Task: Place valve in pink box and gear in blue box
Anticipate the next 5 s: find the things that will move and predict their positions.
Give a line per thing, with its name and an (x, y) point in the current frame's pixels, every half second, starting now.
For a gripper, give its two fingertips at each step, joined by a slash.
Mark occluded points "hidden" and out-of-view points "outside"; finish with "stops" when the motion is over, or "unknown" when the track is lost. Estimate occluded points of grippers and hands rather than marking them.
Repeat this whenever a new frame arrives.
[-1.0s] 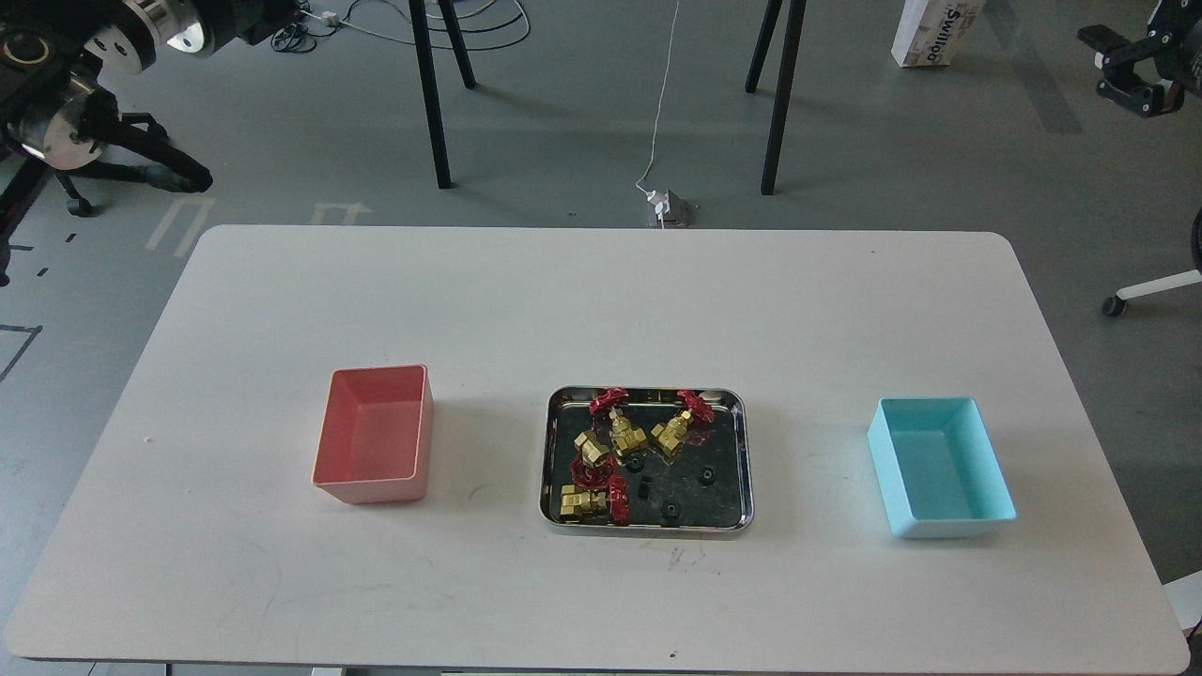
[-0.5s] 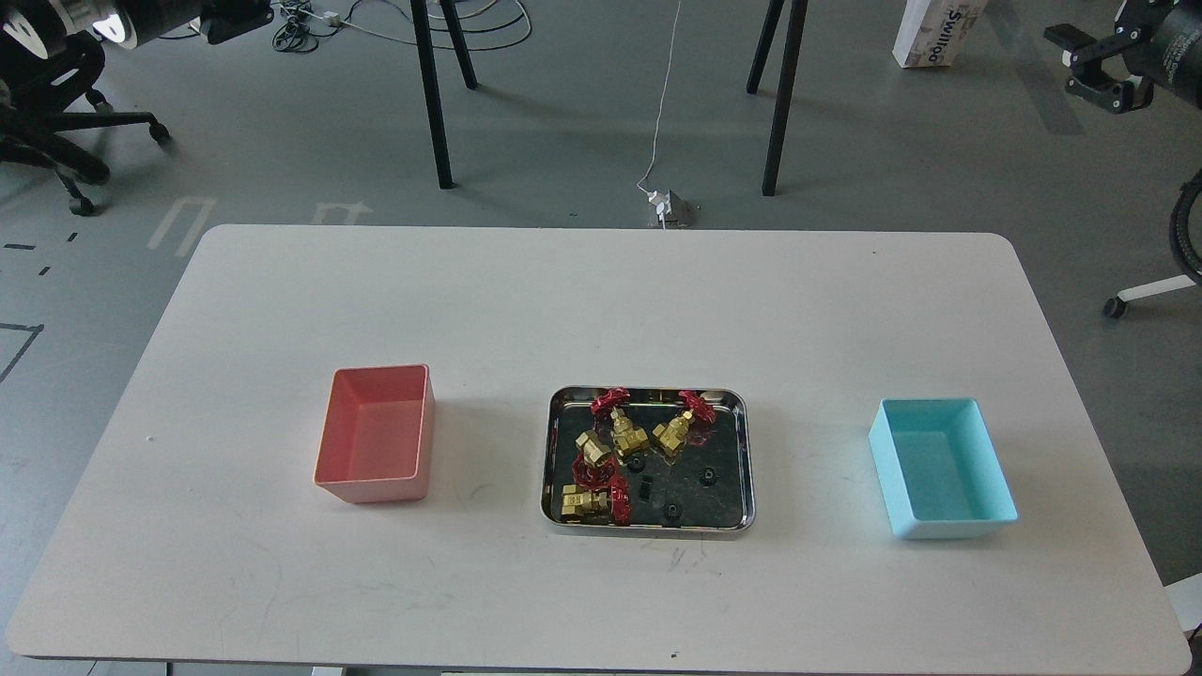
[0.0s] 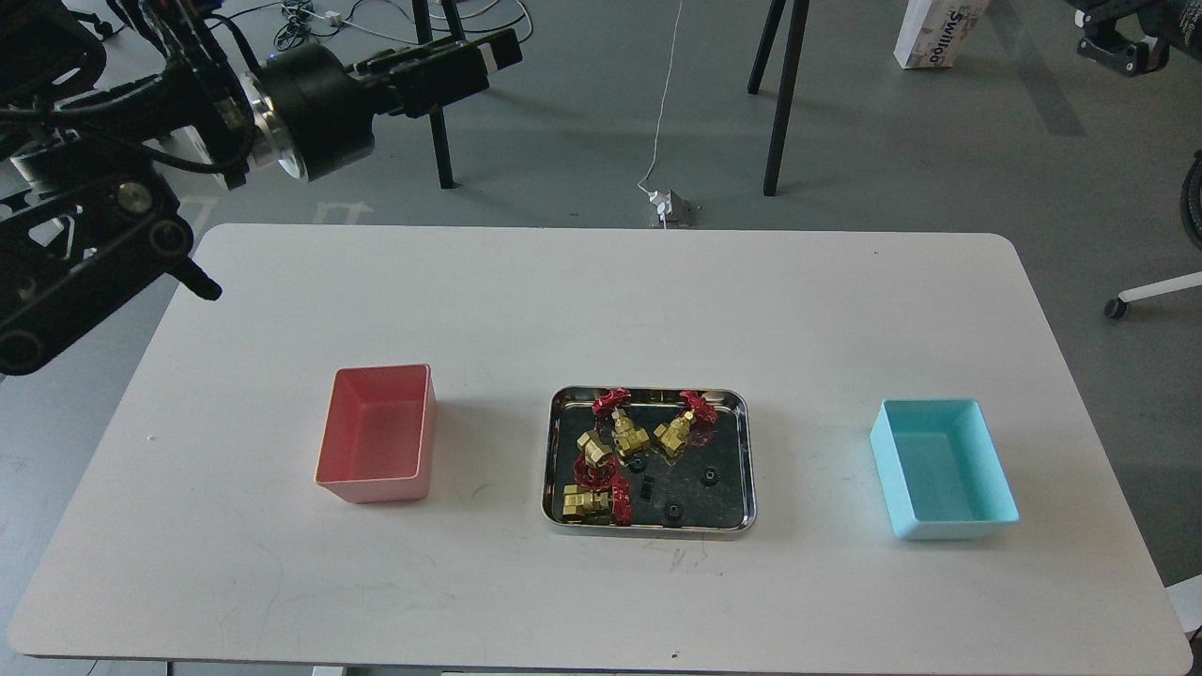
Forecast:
brass valve with red handwheel: (594, 456) (594, 456) (594, 456) (594, 456) (594, 456) (597, 456) (602, 403) (430, 349) (359, 402) (370, 436) (373, 429)
robot's left gripper: (485, 37)/(435, 47) (595, 347)/(551, 284) (625, 433)/(580, 382) (648, 451)/(601, 405) (623, 449)/(580, 408) (612, 455)/(596, 439) (607, 411)/(597, 402) (418, 324)/(405, 316) (363, 404)/(329, 385) (352, 355)/(292, 331) outside
robot's right gripper: outside outside outside outside outside outside outside outside outside outside (661, 259)/(724, 260)

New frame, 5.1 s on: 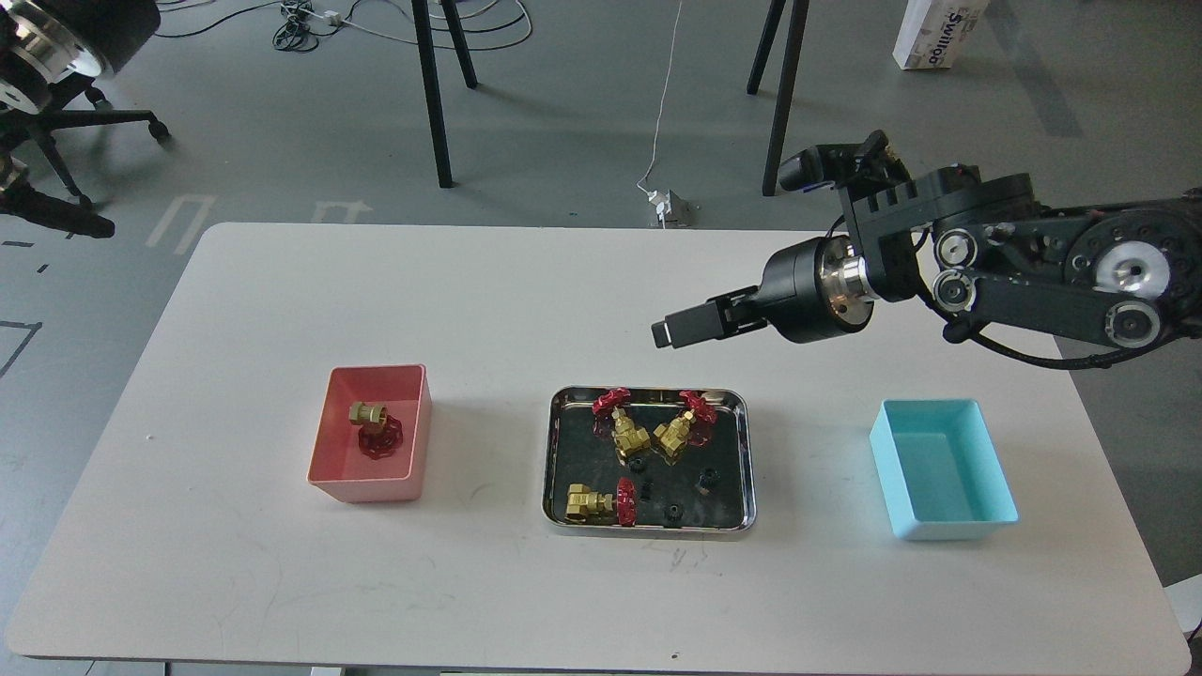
small black gear: (708, 475) hidden hidden hidden hidden (717, 483) (717, 483) (687, 461) (660, 421) (895, 410) (921, 454)
robot's right gripper: (655, 340)/(717, 322) (679, 486)/(727, 437) (691, 485)/(740, 444) (682, 488)/(729, 449) (684, 487)/(720, 455) (701, 484)/(729, 456) (716, 483)/(736, 462) (724, 470)/(728, 466) (642, 404)/(647, 401) (892, 406)/(899, 405) (917, 437)/(972, 441)

